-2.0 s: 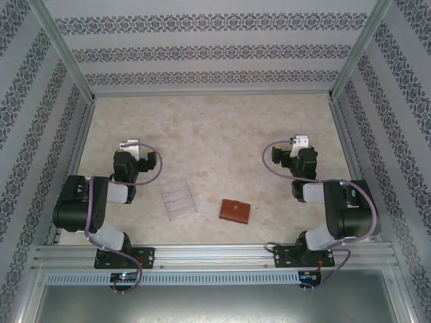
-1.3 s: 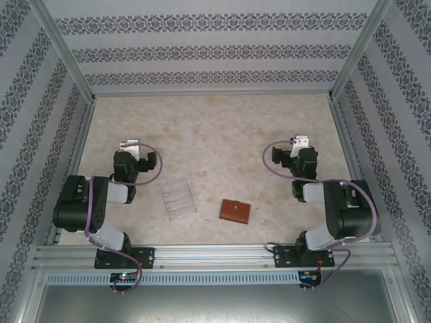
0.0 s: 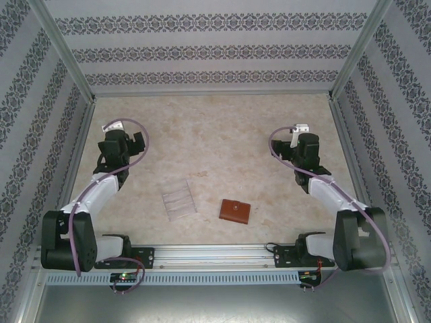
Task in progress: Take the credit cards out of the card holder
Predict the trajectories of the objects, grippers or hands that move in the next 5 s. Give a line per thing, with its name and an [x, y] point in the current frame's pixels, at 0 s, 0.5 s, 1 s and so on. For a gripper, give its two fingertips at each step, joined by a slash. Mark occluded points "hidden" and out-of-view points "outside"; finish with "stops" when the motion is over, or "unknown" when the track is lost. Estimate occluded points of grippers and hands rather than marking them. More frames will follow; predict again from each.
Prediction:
clear acrylic card stand: [179, 200] [179, 200] [179, 200] [179, 200] [179, 200] [179, 200] [179, 200] [180, 199] [182, 199] [189, 182] [199, 162]
robot's left gripper: [115, 140]/[139, 134] [120, 161]/[143, 152] [137, 179]/[155, 171] [151, 187]/[161, 182] [160, 192]/[164, 190] [162, 193]/[165, 192] [164, 193]/[166, 192] [166, 194]/[169, 192] [168, 194]/[169, 193] [172, 180]/[172, 180] [187, 153]/[187, 153]
robot's right gripper: [276, 142]/[299, 141] [268, 158]/[289, 157] [264, 161]/[286, 161] [265, 159]/[287, 160] [268, 157]/[290, 159] stops

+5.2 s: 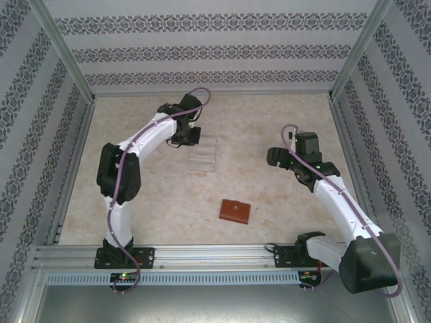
clear acrylic card stand: [203, 154] [205, 151] [208, 147] [210, 144] stops
brown leather card holder: [235, 211] [235, 211] [235, 211] [235, 211] [235, 211] [235, 211] [235, 211] [231, 205] [226, 194] [219, 192] [213, 193]
robot's left gripper: [194, 144]/[194, 144] [204, 131]/[204, 131] [200, 134]/[202, 134] [200, 133]/[204, 133] [189, 132]/[196, 132] [157, 148]/[165, 148] [150, 145]/[160, 145] [147, 150]/[157, 150] [148, 153]/[158, 153] [149, 153]/[159, 153] [152, 153]/[162, 153]
robot's right gripper: [271, 155]/[293, 157] [271, 156]/[293, 158] [267, 158]/[289, 159] [257, 160]/[277, 158] [233, 194]/[246, 177] [232, 219]/[237, 197] [234, 223]/[238, 202] [233, 220]/[237, 203] [221, 202]/[232, 190] [211, 193]/[225, 192] [206, 196]/[223, 195]

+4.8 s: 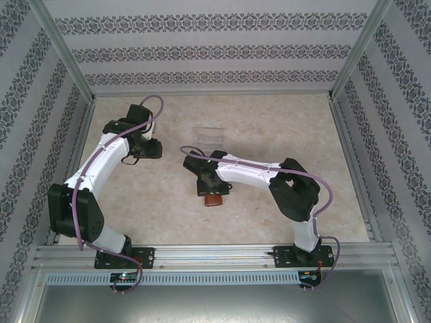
robot's left gripper: [151, 153]/[161, 153] [154, 154]/[163, 154] [171, 166]/[177, 165] [202, 177]/[202, 177] [210, 183]/[210, 183] [209, 186]/[209, 186] stops
robot's right gripper: [206, 194]/[221, 193] [205, 195]/[224, 194] [208, 186]/[227, 184] [220, 186]/[230, 181] [221, 189]/[230, 188] [212, 191]/[223, 191] [212, 194]/[223, 195] [213, 195]/[223, 194] [215, 194]/[221, 194] [219, 192]/[222, 192] [229, 190]/[235, 191]

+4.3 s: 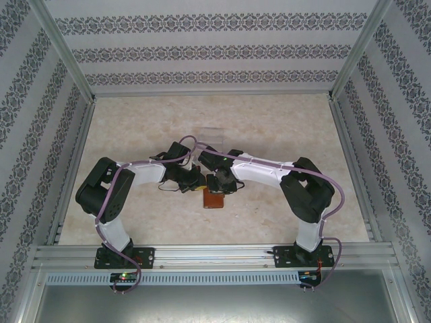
robot's left gripper: [209, 187]/[209, 187] [208, 187]/[208, 187] [206, 186]/[207, 186] [206, 185]/[212, 183] [208, 186]/[216, 185] [208, 190]/[223, 190] [207, 196]/[227, 197] [205, 197]/[226, 199] [204, 197]/[225, 198] [201, 193]/[222, 195] [201, 188]/[215, 190]
robot's right gripper: [215, 193]/[220, 193] [227, 190]/[230, 190] [232, 192]/[238, 192] [233, 194]/[239, 194] [233, 193]/[238, 194] [231, 195]/[233, 195] [232, 199]/[233, 199] stops

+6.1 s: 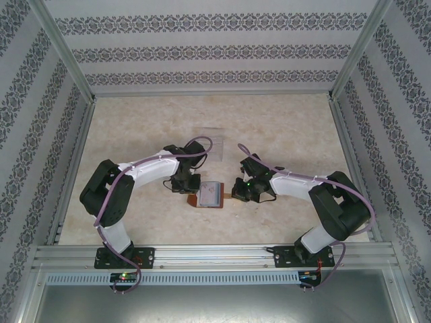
brown leather card holder: [207, 194] [212, 194] [218, 193] stops
robot's left gripper: [194, 194]/[195, 194] [197, 197]/[201, 196] [194, 195]/[200, 194] [194, 198]/[200, 197] [194, 198]/[200, 197] [193, 196]/[198, 196] [205, 182]/[210, 181] [215, 194]/[217, 193] [216, 195]/[217, 194] [216, 194]/[217, 194] [218, 193]/[220, 192]
robot's right gripper: [234, 198]/[234, 198] [241, 195]/[242, 195] [246, 189]/[251, 189] [239, 185]/[248, 185] [226, 189]/[237, 189] [229, 191]/[234, 192] [227, 192]/[232, 192] [227, 192]/[233, 193] [231, 190]/[236, 191] stops

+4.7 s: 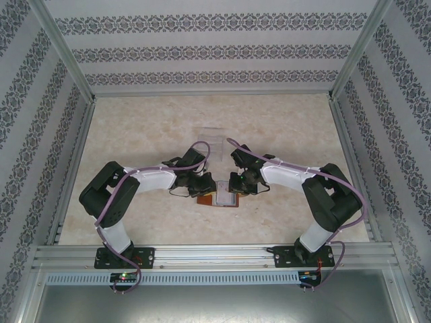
robot's left gripper: [217, 193]/[218, 192] [219, 193]/[221, 192] [219, 194]/[220, 193] [216, 193]/[218, 192] [218, 193]/[220, 192] [215, 192]/[216, 191] [208, 190]/[209, 189] [208, 190]/[210, 190] [213, 190]/[215, 190] [212, 187]/[212, 187] [213, 177]/[214, 177]
robot's right gripper: [232, 192]/[235, 193] [232, 192]/[235, 193] [232, 192]/[235, 193] [232, 192]/[236, 193] [232, 192]/[236, 193] [232, 192]/[236, 193] [232, 192]/[236, 193] [232, 193]/[236, 193] [232, 193]/[236, 193] [233, 193]/[238, 194] [238, 184]/[244, 185]

